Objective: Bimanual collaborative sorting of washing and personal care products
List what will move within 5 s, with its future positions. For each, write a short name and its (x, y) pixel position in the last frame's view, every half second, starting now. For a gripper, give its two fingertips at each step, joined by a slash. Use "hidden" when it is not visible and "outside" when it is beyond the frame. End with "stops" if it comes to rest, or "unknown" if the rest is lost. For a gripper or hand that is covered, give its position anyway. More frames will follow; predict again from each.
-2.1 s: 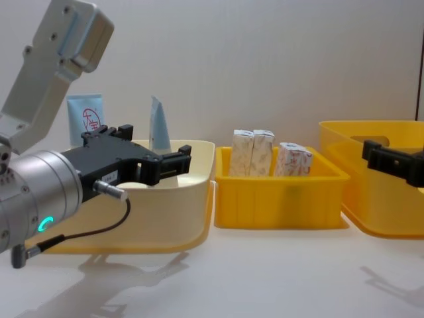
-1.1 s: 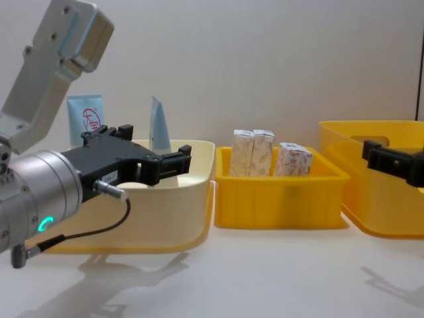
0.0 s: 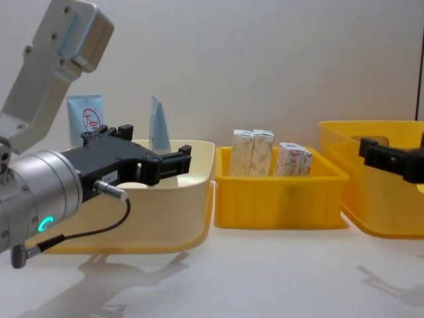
red-patterned tissue pack: (291, 178) (291, 178) (291, 178) (291, 178) (291, 178) (291, 178) (291, 178) (289, 177) (286, 176) (285, 175) (282, 166)
right gripper: (364, 147)/(423, 142) (332, 118)/(391, 118) (301, 89)/(359, 93) (282, 90)/(338, 97) (271, 113)/(327, 120) (267, 134)/(322, 140) (266, 148)/(321, 153) (267, 151)/(313, 155) (268, 148)/(301, 151) (271, 147)/(296, 148) (268, 138)/(293, 139)

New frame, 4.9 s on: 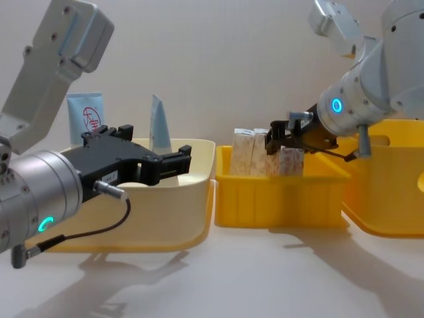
red-patterned tissue pack: (284, 173) (274, 139) (282, 77) (350, 45) (397, 62) hidden hidden hidden hidden hidden hidden
left gripper: (127, 134)/(186, 156) (127, 134)/(186, 156) (127, 134)/(186, 156) (127, 134)/(186, 156) (127, 134)/(186, 156) (127, 134)/(186, 156) (130, 131)/(188, 153) (141, 115)/(196, 135) (142, 111)/(195, 130) (139, 117)/(185, 133) (141, 124)/(174, 134)
right gripper: (270, 146)/(295, 147) (263, 106)/(287, 107) (270, 41)/(293, 42) (338, 12)/(363, 12) (386, 25)/(411, 25) (399, 64)/(423, 65) (398, 97)/(423, 99) (399, 106)/(423, 108) (400, 109)/(423, 110) stops

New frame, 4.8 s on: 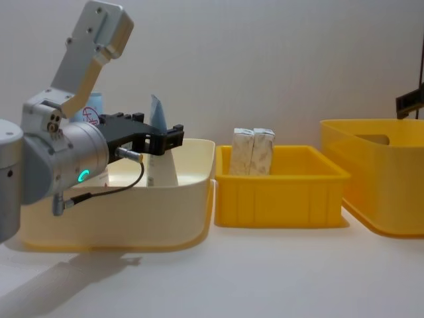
blue and white cleanser tube: (161, 160) (154, 160) (153, 160) (152, 159) (151, 158) (148, 154) (151, 150) (154, 139) (160, 105) (166, 63) (172, 40)
left gripper: (140, 121)/(179, 134) (142, 128)/(166, 133) (144, 128)/(164, 133) (144, 127)/(164, 132) (145, 126)/(164, 130) (145, 121)/(164, 125) (147, 116)/(166, 120) (150, 106)/(169, 110) (156, 71)/(175, 75) (162, 29)/(181, 33) (168, 8)/(187, 10)
right gripper: (400, 110)/(423, 111) (400, 110)/(423, 111) (400, 110)/(423, 111) (400, 110)/(423, 111) (400, 110)/(423, 111) (400, 110)/(423, 111) (400, 110)/(423, 111) (400, 110)/(423, 111) (397, 108)/(423, 110) (375, 98)/(418, 100) (337, 85)/(388, 88)

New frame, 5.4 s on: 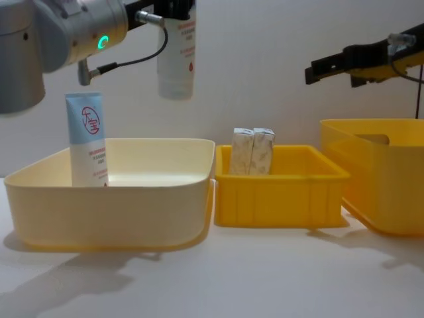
blue and white cleanser tube: (178, 26) (191, 12) (200, 8) (205, 10) (206, 11) (206, 10) (207, 9) (220, 7) (267, 4) (331, 4) (385, 13)
right gripper: (309, 76)/(355, 80) (251, 80)/(289, 75) (202, 81)/(238, 71) (176, 79)/(211, 66) (179, 72)/(203, 62) (182, 68)/(197, 62) (182, 67)/(197, 62) (196, 65)/(211, 59) (243, 60)/(258, 55) (308, 58)/(321, 54) (365, 67)/(377, 63)

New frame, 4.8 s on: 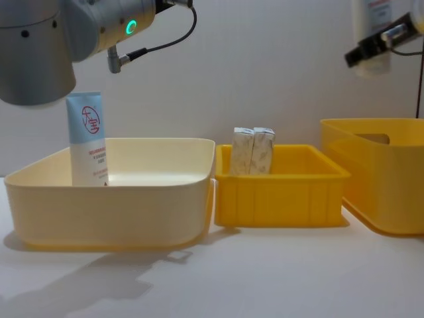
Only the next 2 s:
blue and white cleanser tube: (371, 5) (407, 24) (403, 88) hidden hidden
right gripper: (349, 60)/(362, 56) (388, 78)/(400, 74) (400, 99)/(420, 94) (408, 111)/(423, 106) (415, 112)/(423, 107)

